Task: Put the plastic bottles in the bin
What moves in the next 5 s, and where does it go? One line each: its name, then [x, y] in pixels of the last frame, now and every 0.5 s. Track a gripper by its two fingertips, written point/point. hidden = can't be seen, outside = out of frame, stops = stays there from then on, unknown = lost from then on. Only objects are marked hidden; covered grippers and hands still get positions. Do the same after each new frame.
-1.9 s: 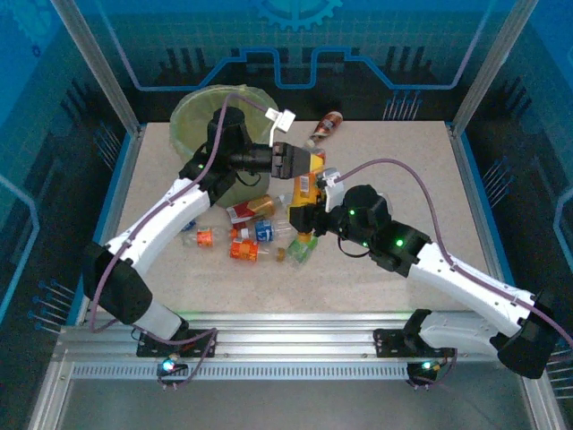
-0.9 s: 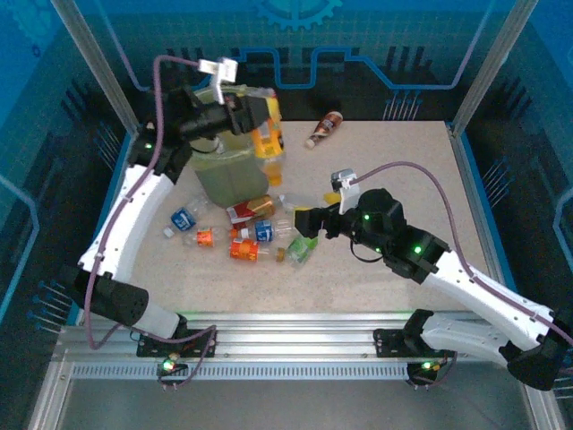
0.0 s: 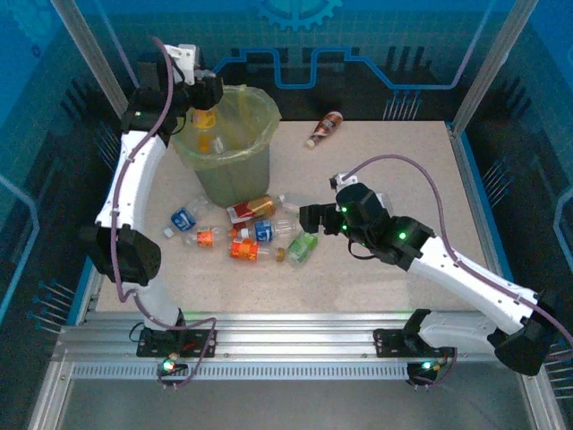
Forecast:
yellow-label bottle: [204, 109] [208, 133] hidden hidden hidden hidden hidden hidden hidden hidden hidden
wide clear bottle with white label: [366, 210] [366, 210] [366, 210] [366, 210] [366, 210] [372, 212] [380, 220] [381, 220] [380, 219] [380, 214] [382, 206]
robot's left gripper: [198, 81]/[217, 83] [206, 111]/[225, 113] [202, 115]/[231, 116] [202, 115]/[233, 112] [212, 141]/[240, 135] [216, 144]/[243, 138] stops
robot's right gripper: [306, 210]/[339, 206] [337, 202]/[368, 213] [354, 207]/[381, 224] [338, 185]/[357, 194] [326, 181]/[334, 184] [332, 196]/[340, 199] [345, 212]/[354, 216] [354, 210]/[385, 221] [356, 218]/[386, 230] [359, 211]/[387, 226] [363, 207]/[391, 221]

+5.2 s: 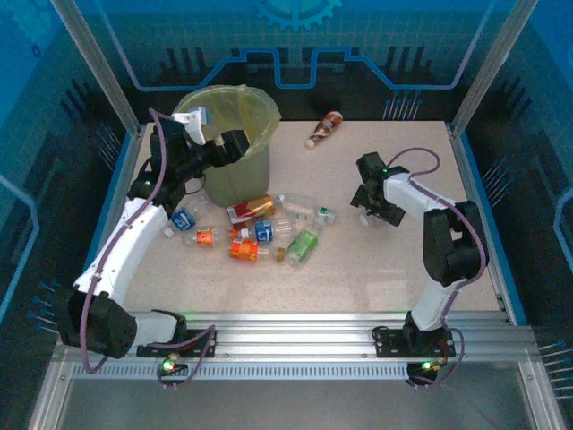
wide clear bottle with white label: [382, 202] [384, 206] [386, 209] [386, 212] [387, 211] [384, 208] [362, 186] [341, 168] [322, 168] [310, 165] [279, 144]
robot's left gripper: [220, 142]/[245, 136] [220, 141]/[246, 136] [220, 142]/[246, 136] [220, 142]/[246, 136] [220, 142]/[246, 136] [222, 142]/[246, 133] [244, 145]/[267, 138] [290, 149]/[309, 147] [302, 153]/[323, 154] [306, 154]/[317, 154] [274, 122]/[286, 121]
robot's right gripper: [363, 206]/[391, 219] [366, 213]/[397, 222] [364, 217]/[393, 228] [370, 209]/[397, 225] [369, 210]/[395, 225] [368, 210]/[391, 218] [348, 192]/[374, 193] [324, 184]/[347, 177] [307, 186]/[330, 176] [297, 183]/[319, 172] [292, 186]/[321, 172]

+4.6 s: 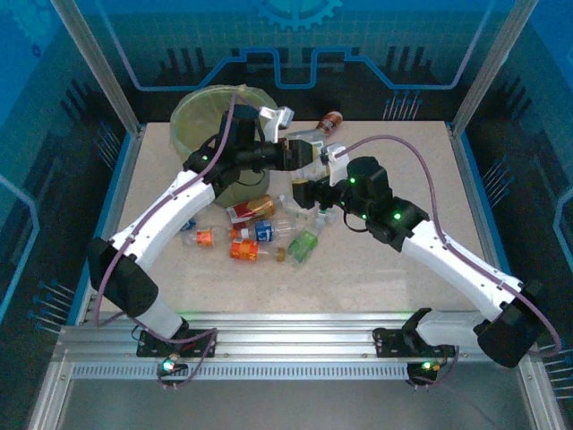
wide clear bottle with white label: [307, 164] [272, 139] [238, 114] [214, 109] [218, 130] [228, 142] [227, 147] stops
robot's left gripper: [305, 154]/[316, 154] [261, 107]/[273, 106] [213, 63]/[230, 65] [207, 96]/[224, 102] [206, 106]/[227, 117] [207, 111]/[233, 122] [176, 104]/[215, 106] [180, 139]/[213, 132] [189, 138]/[220, 130] stops
robot's right gripper: [295, 183]/[321, 171] [291, 187]/[320, 173] [301, 186]/[334, 178] [305, 188]/[340, 184] [308, 194]/[343, 193] [309, 204]/[343, 206] [304, 232]/[337, 235] [296, 239]/[329, 243] [289, 243]/[321, 247] [290, 244]/[321, 248] [303, 252]/[330, 254]

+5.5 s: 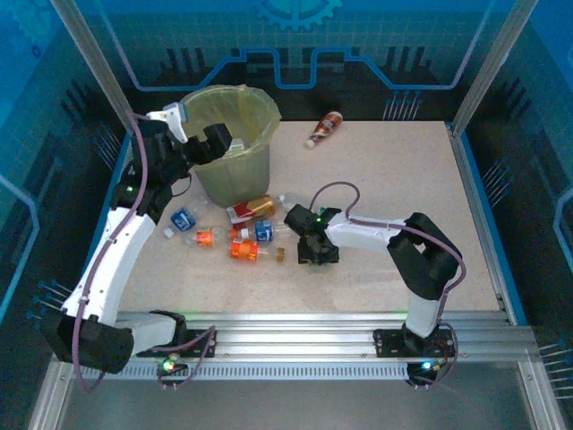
green-label bottle: [318, 245] [322, 235] [329, 208] [331, 201] [333, 195] [334, 195] [333, 193] [308, 166] [238, 107] [210, 111] [216, 122]
robot's left gripper: [196, 138]/[225, 129] [200, 139]/[228, 129] [242, 147]/[262, 140] [308, 160]/[320, 162] [332, 168]/[340, 169] [338, 168]/[341, 169] [340, 167]/[342, 168] [307, 138]/[311, 138] [223, 76]/[231, 76] [200, 77]/[210, 78] [205, 92]/[214, 94]
robot's right gripper: [308, 258]/[326, 257] [314, 253]/[331, 251] [321, 226]/[338, 222] [323, 212]/[339, 208] [320, 212]/[336, 207] [319, 210]/[335, 206] [312, 211]/[339, 203] [307, 210]/[339, 199] [303, 211]/[335, 201] [296, 208]/[330, 200] [316, 200]/[348, 205]

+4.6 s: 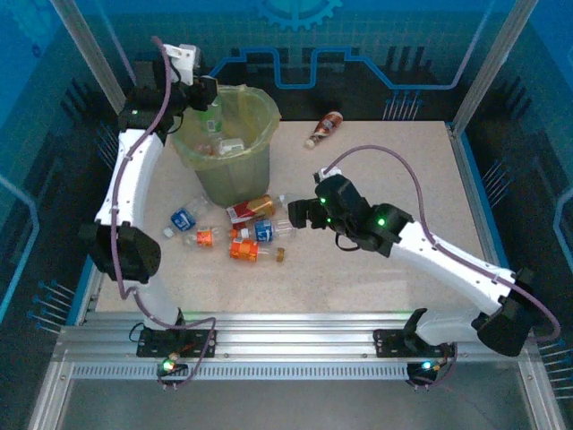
green-label bottle: [210, 116] [219, 124] [229, 133] [242, 143] stops
clear bottle with green neck band: [306, 207] [306, 207] [306, 207] [306, 207] [307, 207] [307, 208] [305, 209] [304, 210] [311, 205] [315, 185] [316, 178]
robot's left gripper: [203, 81]/[213, 83] [206, 92]/[215, 94] [204, 104]/[227, 108] [193, 103]/[225, 105] [185, 129]/[215, 122] [186, 134]/[213, 125] [188, 136]/[214, 126] [189, 136]/[215, 126] [190, 136]/[215, 126] [223, 141]/[246, 133] [282, 164]/[303, 161]
robot's right gripper: [296, 207]/[330, 201] [319, 201]/[350, 206] [314, 197]/[342, 199] [308, 192]/[334, 188] [302, 201]/[326, 197] [305, 218]/[327, 213] [301, 226]/[321, 217] [310, 230]/[324, 224] [315, 228]/[325, 223] [319, 210]/[330, 206] [313, 203]/[325, 198]

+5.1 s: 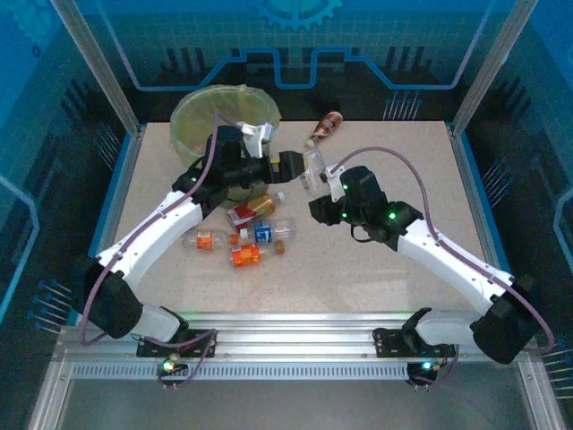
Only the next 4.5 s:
clear bottle with green neck band: [316, 177] [314, 176] [312, 176] [312, 173] [280, 123] [242, 109] [217, 108] [213, 127] [218, 135] [216, 137]
robot's left gripper: [284, 164]/[306, 162] [300, 166]/[318, 163] [308, 164]/[317, 162] [308, 159]/[317, 158] [269, 109]/[281, 109] [214, 73]/[233, 76] [209, 92]/[227, 97] [212, 105]/[229, 111] [208, 102]/[239, 112] [200, 97]/[235, 101]
robot's right gripper: [313, 204]/[325, 199] [310, 201]/[321, 196] [306, 201]/[317, 197] [295, 207]/[323, 195] [302, 207]/[332, 194] [307, 204]/[339, 195] [312, 202]/[346, 202] [317, 207]/[350, 211] [315, 210]/[349, 214] [302, 216]/[336, 219]

